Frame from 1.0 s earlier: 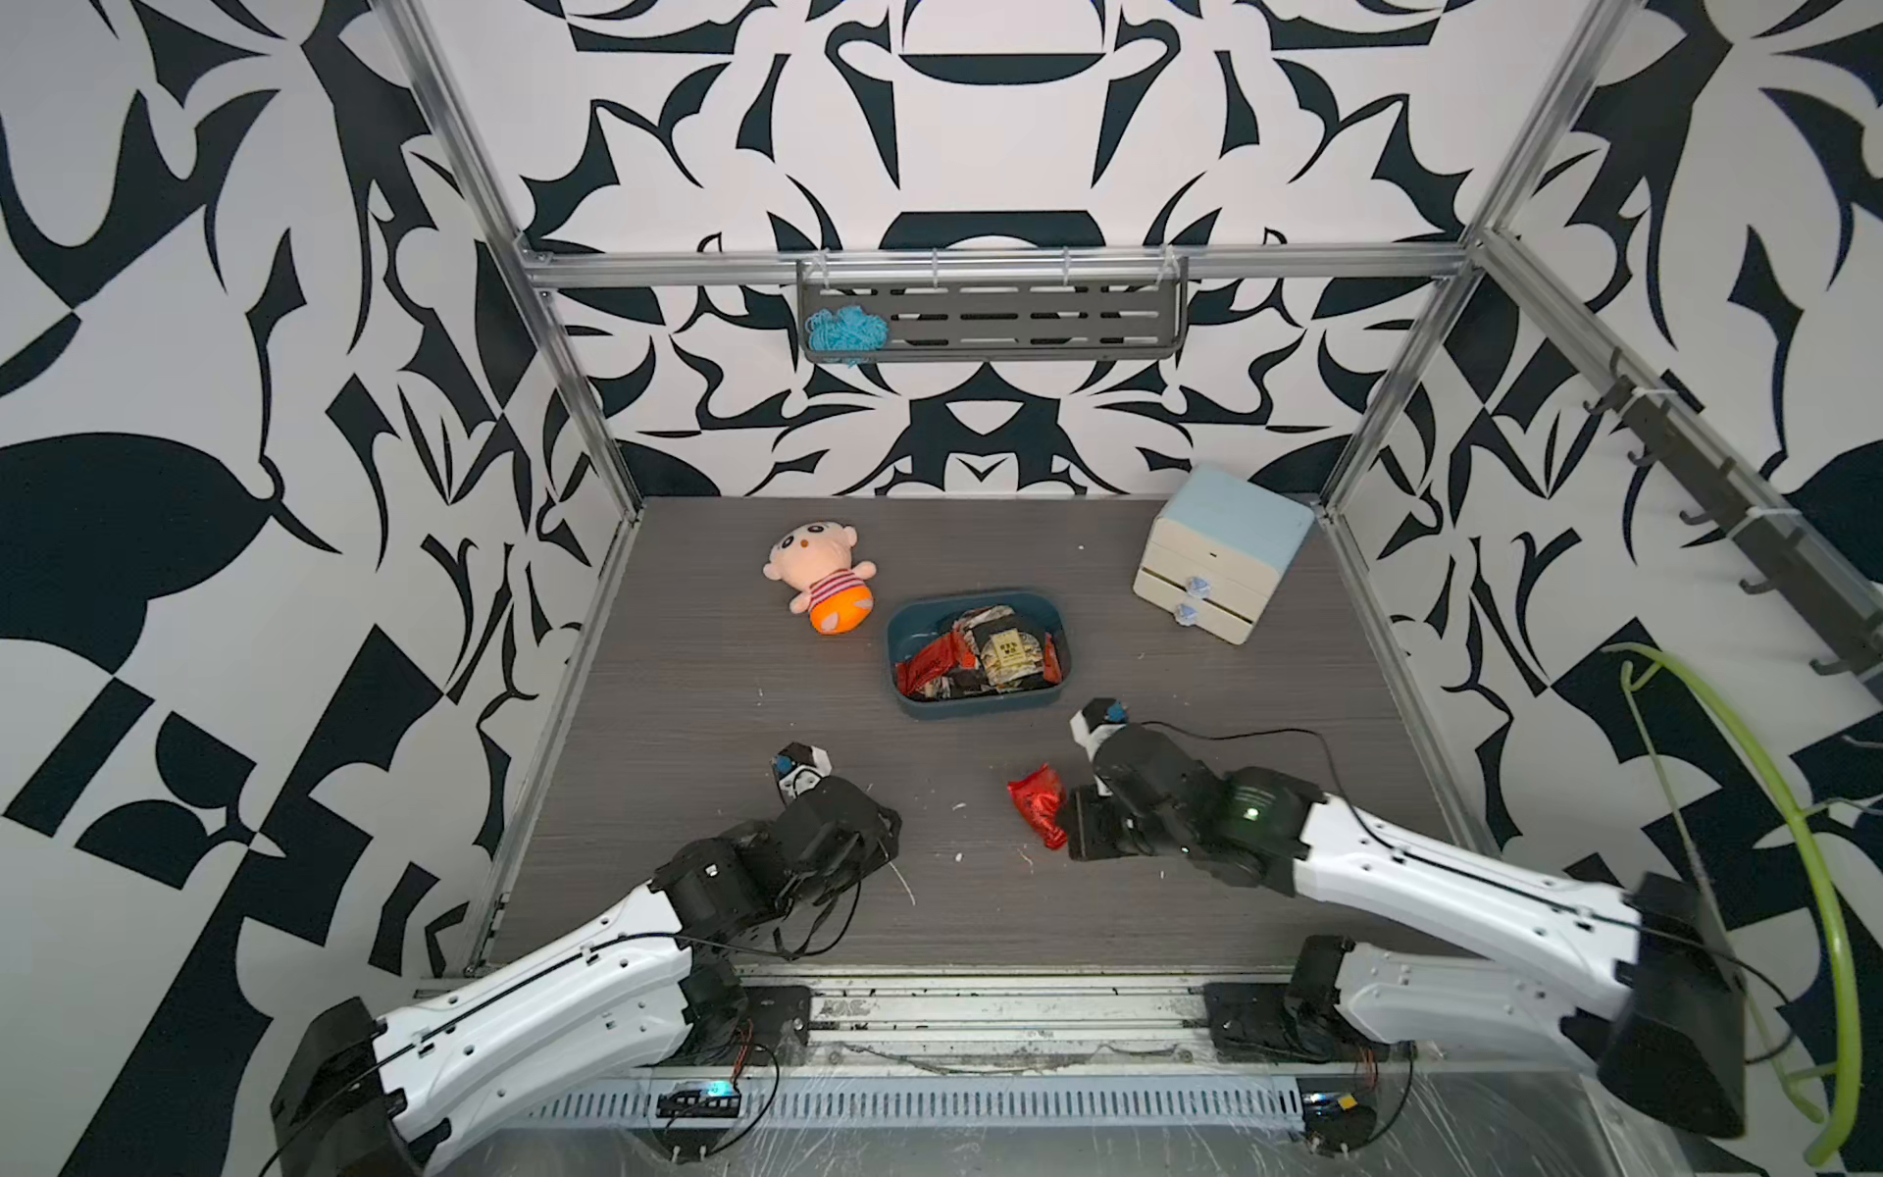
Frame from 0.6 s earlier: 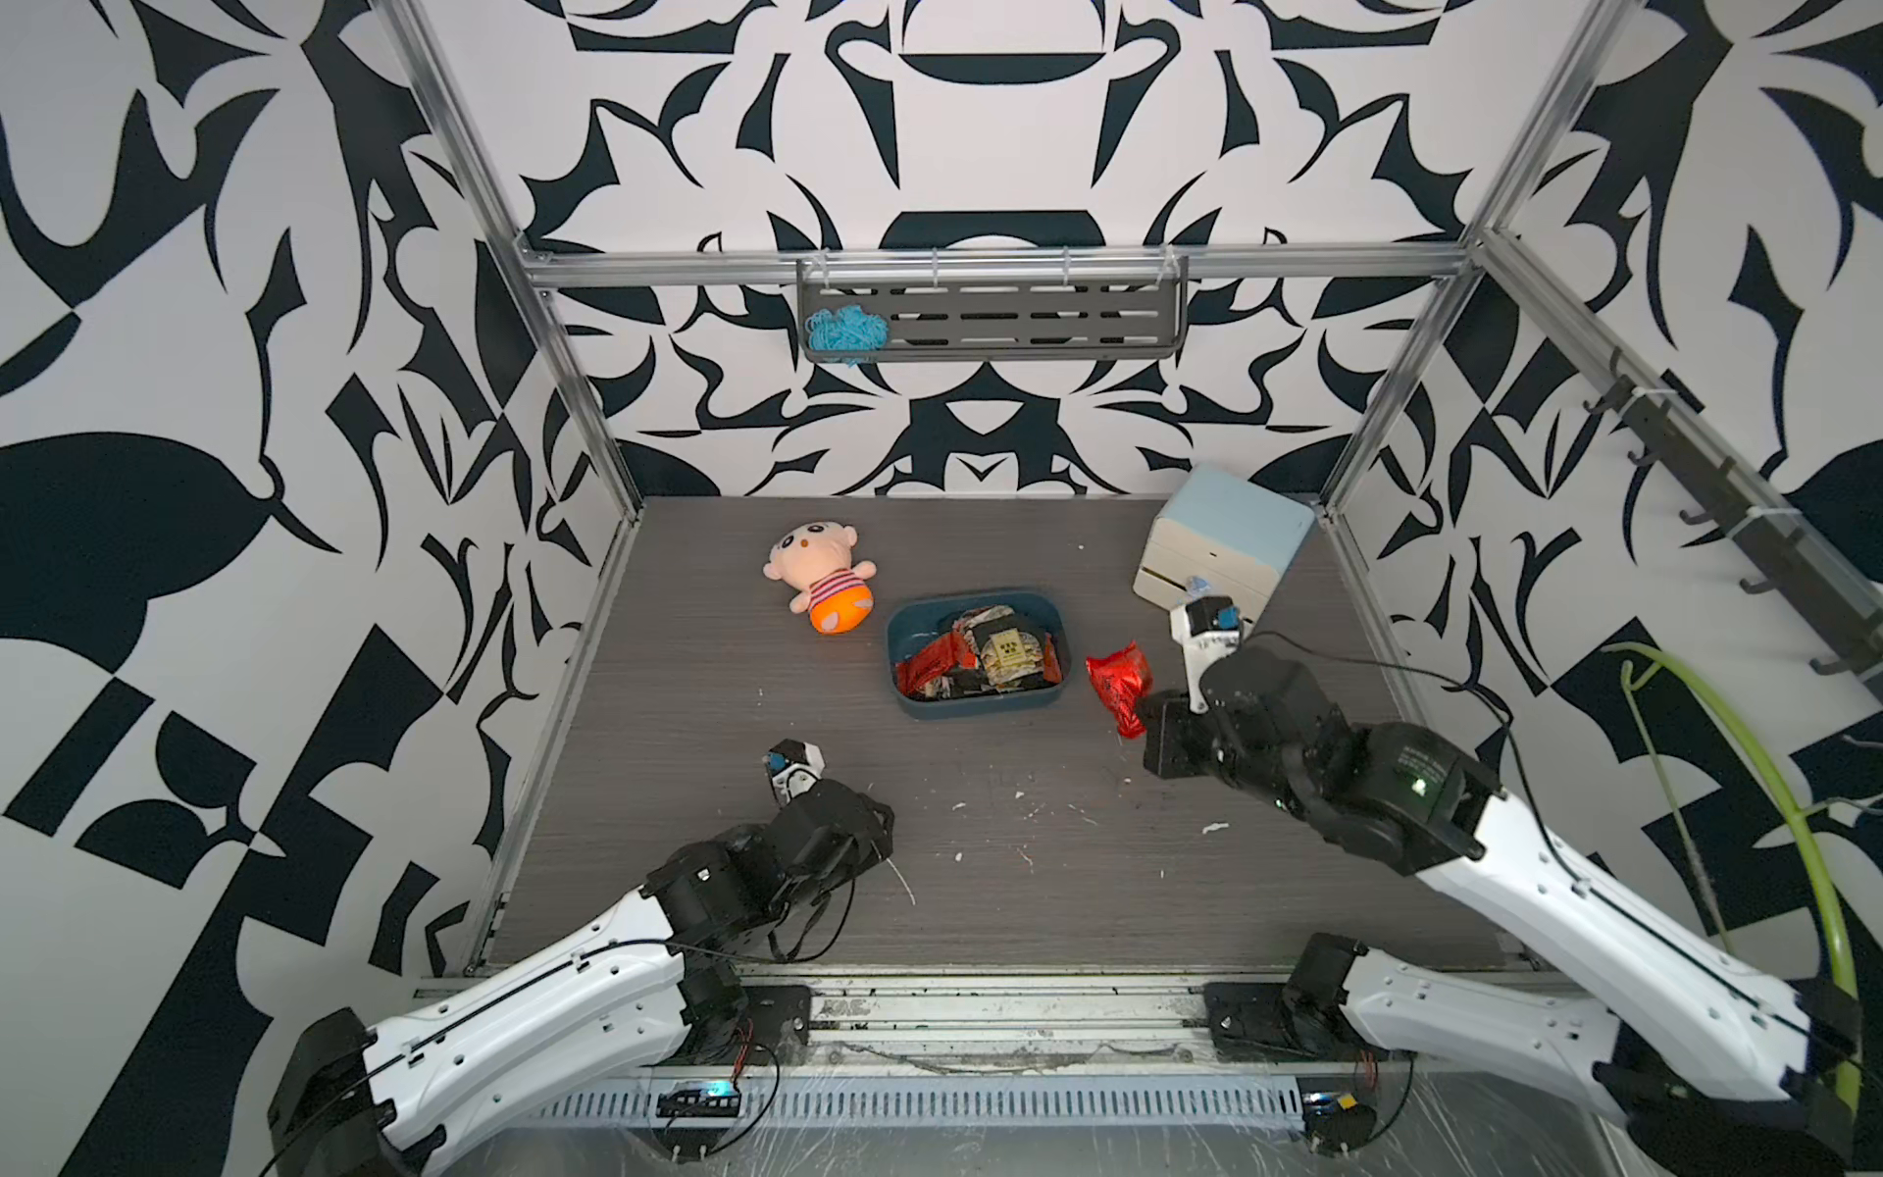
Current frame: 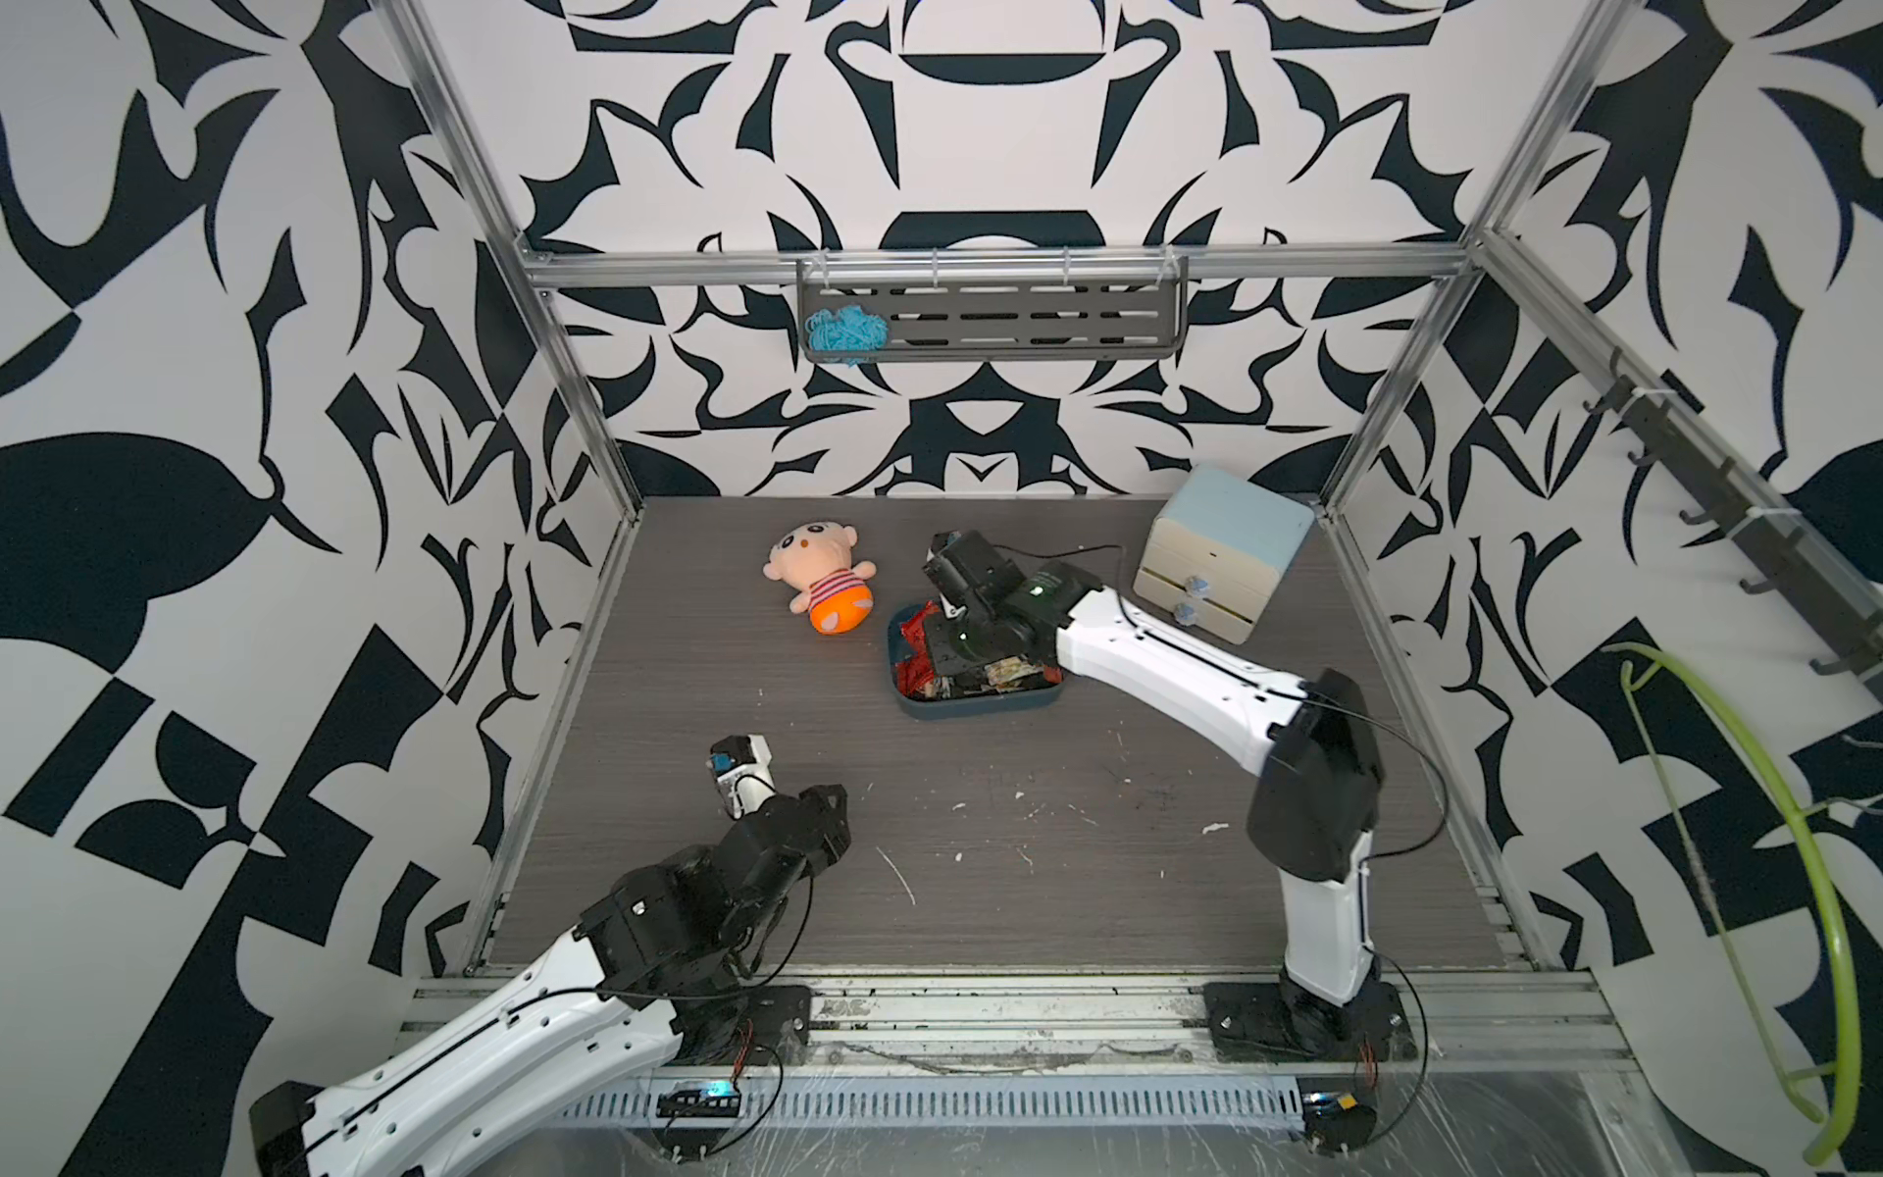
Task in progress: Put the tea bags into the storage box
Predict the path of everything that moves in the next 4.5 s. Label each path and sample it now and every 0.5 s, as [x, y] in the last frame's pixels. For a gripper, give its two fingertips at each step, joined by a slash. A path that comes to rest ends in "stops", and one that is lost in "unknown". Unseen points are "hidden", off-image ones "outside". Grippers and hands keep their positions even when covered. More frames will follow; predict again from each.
left gripper: [838, 789]/[844, 839] [821, 794]/[830, 847] [835, 786]/[847, 842] [852, 724]/[865, 783] [839, 656]/[857, 705] [781, 654]/[800, 700] [755, 667]/[774, 715] [761, 663]/[778, 713] [777, 661]/[788, 713] [785, 662]/[794, 715]
right gripper: [933, 621]/[938, 641] [921, 641]/[933, 662] [941, 615]/[953, 650] [1058, 633]/[1063, 691] [1192, 686]/[1189, 757] [1196, 686]/[1193, 738] stops

